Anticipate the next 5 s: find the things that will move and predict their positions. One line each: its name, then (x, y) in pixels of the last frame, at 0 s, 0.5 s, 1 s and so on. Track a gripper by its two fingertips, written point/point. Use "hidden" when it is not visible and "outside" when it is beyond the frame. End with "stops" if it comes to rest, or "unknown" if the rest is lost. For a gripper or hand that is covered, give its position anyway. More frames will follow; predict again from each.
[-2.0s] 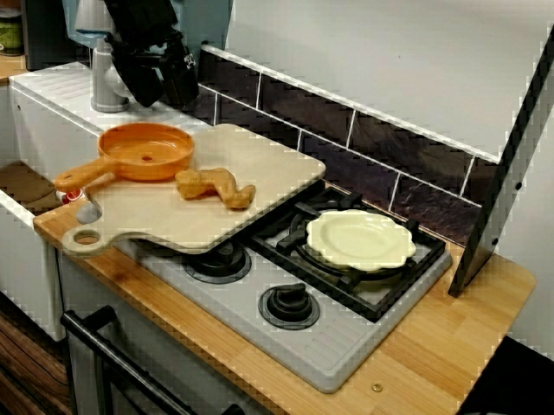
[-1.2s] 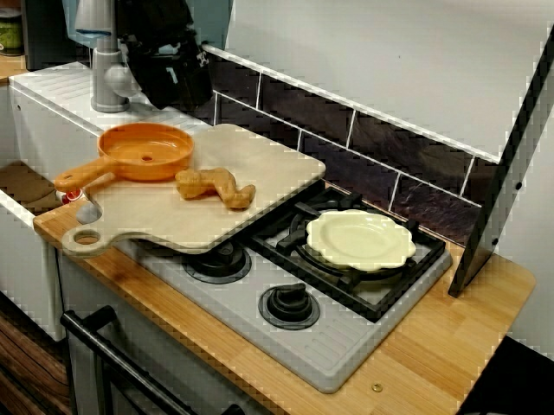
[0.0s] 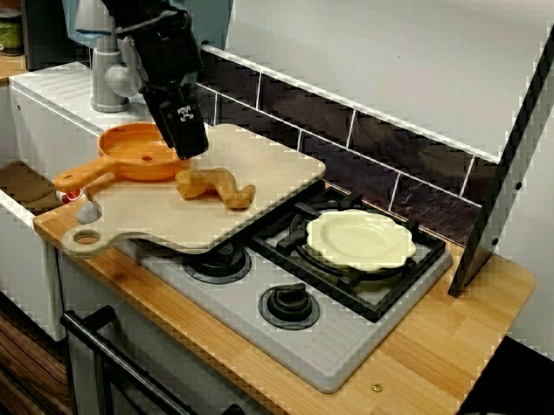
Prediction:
toy chicken wing: (216, 186) (216, 186) (216, 186) (216, 186) (216, 186) (216, 186) (216, 186) (216, 186) (216, 185) (222, 170) (230, 147)
black robot gripper: (176, 144)/(193, 156) (184, 151)/(207, 170) (191, 153)/(217, 175) (189, 157)/(214, 179) (188, 160)/(212, 184) (185, 165)/(208, 189) (180, 173)/(203, 198) (180, 174)/(204, 200) (186, 179)/(205, 200) (195, 168)/(209, 182) (203, 148)/(217, 160)

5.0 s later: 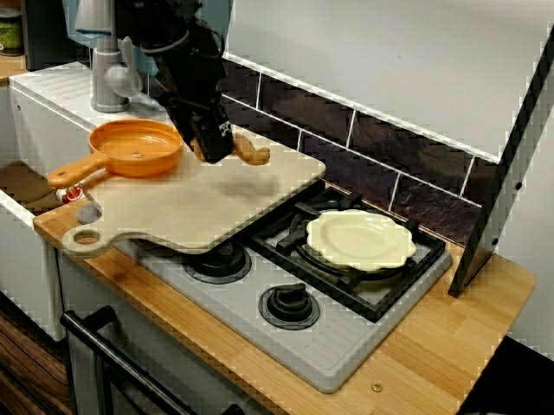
toy chicken wing: (230, 147) (256, 120) (282, 142) (307, 163) (323, 197) (340, 206) (348, 202) (338, 212) (326, 226) stops
black robot gripper: (203, 148)/(217, 160) (228, 123)/(244, 132) (252, 144)/(268, 153) (276, 164)/(293, 175) (292, 194)/(308, 210) (308, 200)/(327, 218) (316, 196)/(337, 214) (315, 189)/(339, 208) (304, 174)/(332, 193) (281, 146)/(308, 162) (235, 117)/(260, 131)

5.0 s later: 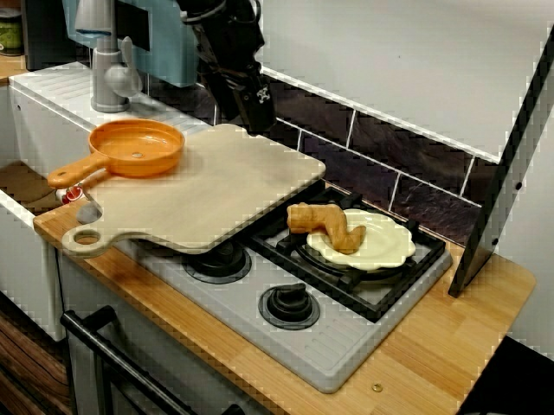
black robot gripper: (235, 117)/(260, 131) (195, 111)/(219, 123) (178, 97)/(204, 109) (170, 101)/(198, 119) (156, 113)/(189, 133) (140, 120)/(175, 141) (134, 122)/(170, 142) (135, 128)/(170, 148) (142, 139)/(178, 160) (150, 145)/(185, 166) (149, 155)/(183, 177)

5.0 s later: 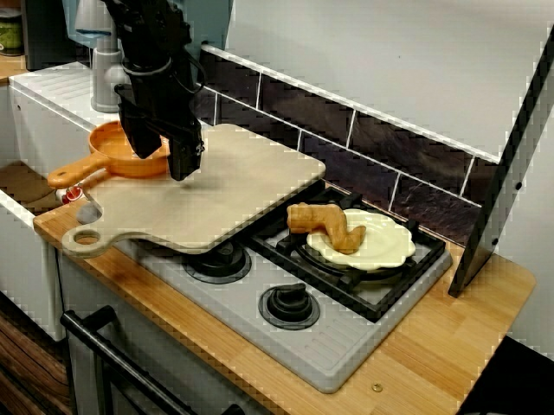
orange frying pan: (125, 153) (125, 151) (125, 141) (153, 129) (184, 133) (209, 142) (223, 156) (233, 161) stops
black robot gripper: (149, 155)/(183, 177) (155, 155)/(174, 172) (156, 142)/(172, 157) (184, 129)/(199, 141) (215, 131)/(230, 144) (238, 138)/(254, 151) (249, 152)/(267, 163) (248, 147)/(278, 159) (254, 143)/(280, 153) (257, 147)/(282, 158) (272, 155)/(296, 169)

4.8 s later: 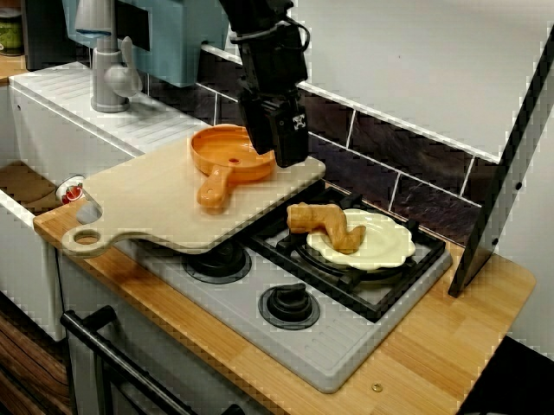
black robot gripper: (266, 151)/(290, 164) (280, 160)/(304, 177) (288, 168)/(314, 189) (284, 167)/(313, 193) (283, 169)/(313, 197) (287, 175)/(313, 202) (288, 180)/(311, 206) (290, 197)/(311, 221) (292, 208)/(314, 233) (294, 205)/(314, 227) (296, 201)/(315, 221)

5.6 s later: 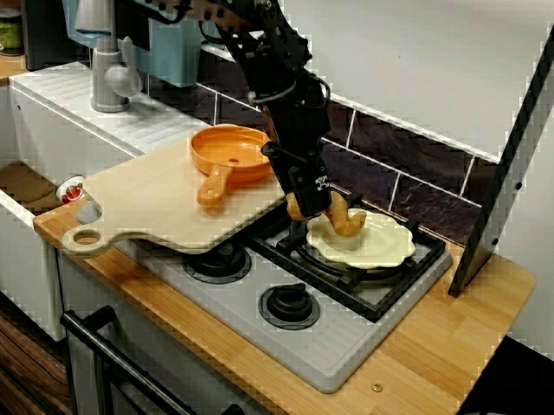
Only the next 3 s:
toy chicken wing: (326, 211) (307, 171) (279, 131) (238, 100) (218, 99) (218, 110) (227, 114)
black robot gripper: (298, 196)/(315, 214) (278, 158)/(296, 173) (251, 122)/(267, 133) (211, 94)/(227, 103) (190, 93)/(208, 102) (190, 103)/(208, 114) (199, 107)/(216, 118)

